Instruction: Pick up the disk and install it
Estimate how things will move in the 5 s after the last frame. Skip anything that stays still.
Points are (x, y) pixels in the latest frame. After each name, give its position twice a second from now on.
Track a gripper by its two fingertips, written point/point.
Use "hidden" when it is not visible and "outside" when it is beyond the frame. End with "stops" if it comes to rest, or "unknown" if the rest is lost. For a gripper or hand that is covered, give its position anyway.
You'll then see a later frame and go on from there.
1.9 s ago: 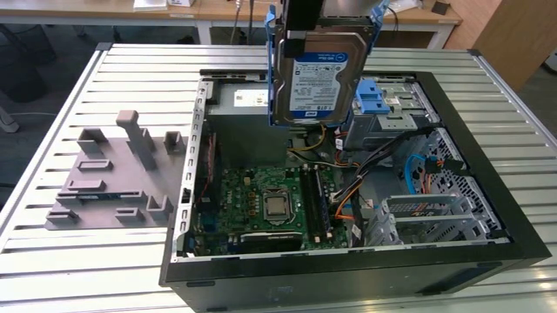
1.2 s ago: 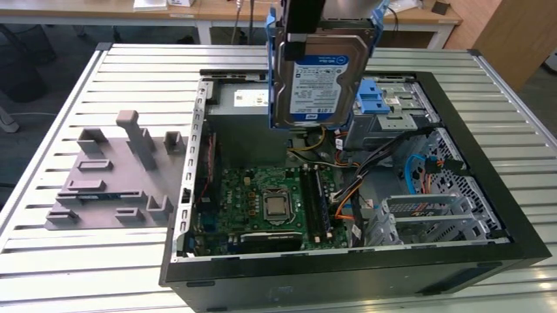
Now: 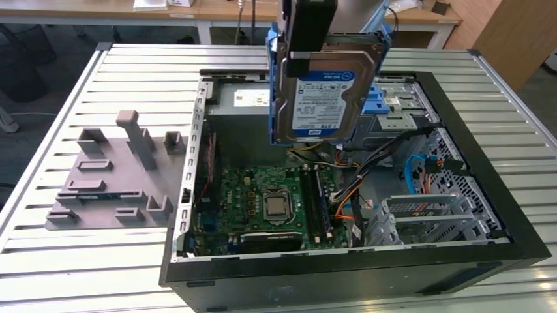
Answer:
hard drive in blue caddy: (324, 92) (326, 100) (328, 104) (329, 106) (334, 110) (340, 114) (346, 116) (350, 122) (357, 127) (366, 132) (372, 138)
gripper: (291, 59)/(293, 75) (292, 66)/(294, 83) (293, 70)/(295, 88) (294, 72)/(296, 89) (297, 76)/(299, 95) (307, 78)/(310, 96) (311, 80)/(314, 99) (313, 88)/(316, 107) (317, 94)/(320, 114) (329, 99)/(333, 119) (334, 105)/(339, 126)

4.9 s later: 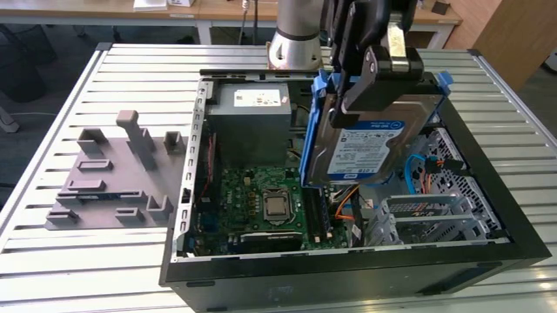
hard drive in blue caddy: (371, 137) (376, 140) (380, 143) (385, 144) (390, 147) (395, 149) (400, 149) (405, 149) (410, 150) (415, 150) (420, 150)
gripper: (334, 104)/(338, 124) (337, 109)/(342, 130) (344, 110)/(349, 131) (349, 112)/(355, 133) (354, 116)/(360, 137) (360, 118)/(366, 139) (365, 119)/(372, 140) (370, 119)/(378, 141) (376, 120)/(384, 141) (382, 121)/(389, 142) (388, 122)/(396, 143)

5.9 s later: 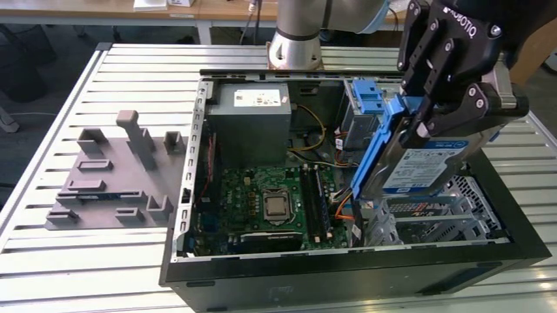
hard drive in blue caddy: (429, 151) (434, 153) (439, 155) (444, 157) (449, 158) (455, 159) (461, 159) (465, 160) (468, 160) stops
gripper: (398, 123)/(407, 144) (403, 124)/(412, 146) (408, 129)/(417, 151) (413, 130)/(422, 152) (420, 131)/(430, 153) (428, 132)/(438, 153) (434, 132)/(444, 154) (438, 133)/(449, 154) (441, 133)/(452, 155) stops

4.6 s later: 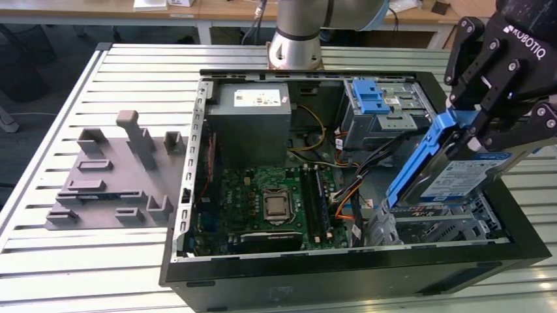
hard drive in blue caddy: (470, 161) (470, 162) (471, 163) (471, 165) (470, 167) (468, 169) (467, 170) (465, 172) (464, 173) (462, 176) (460, 178)
gripper: (442, 134)/(453, 156) (443, 135)/(454, 156) (444, 136)/(455, 157) (445, 138)/(456, 159) (445, 141)/(456, 162) (443, 142)/(454, 164) (442, 144)/(453, 165) (441, 146)/(452, 167) (440, 147)/(450, 168) (439, 149)/(449, 170) (437, 151)/(447, 172)

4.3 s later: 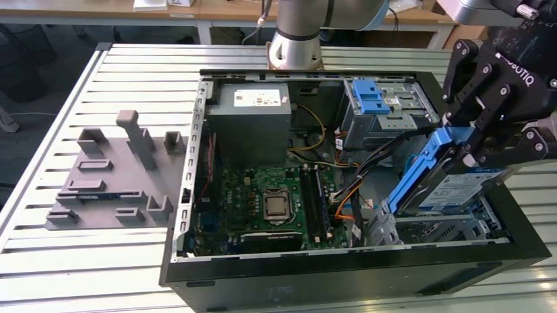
hard drive in blue caddy: (463, 175) (461, 177) (459, 179) (456, 182) (454, 185) (452, 187) (451, 188) (449, 190) (446, 192) (444, 194) (442, 196)
gripper: (439, 148)/(450, 169) (438, 150)/(448, 171) (436, 153)/(446, 174) (434, 155)/(444, 176) (432, 157)/(442, 178) (431, 159)/(441, 179) (430, 160)/(440, 181) (429, 162)/(438, 183) (428, 164)/(437, 185) (426, 167)/(435, 187) (425, 169)/(433, 189)

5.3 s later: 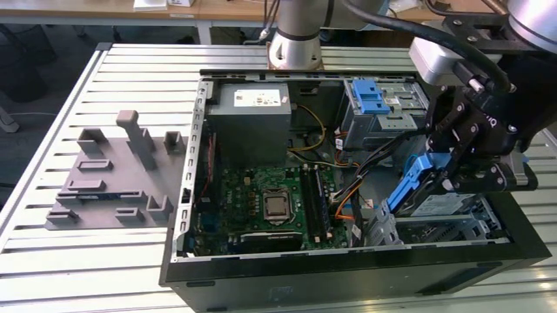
hard drive in blue caddy: (441, 197) (428, 211) (420, 219) stops
gripper: (424, 170)/(433, 190) (423, 172)/(431, 192) (421, 170)/(432, 196) (421, 173)/(430, 195) (423, 181)/(426, 189) (423, 186)/(424, 186) (422, 187)/(423, 187) (422, 188)/(422, 188) (424, 188)/(424, 189) (432, 187)/(432, 188) (439, 186)/(440, 186)

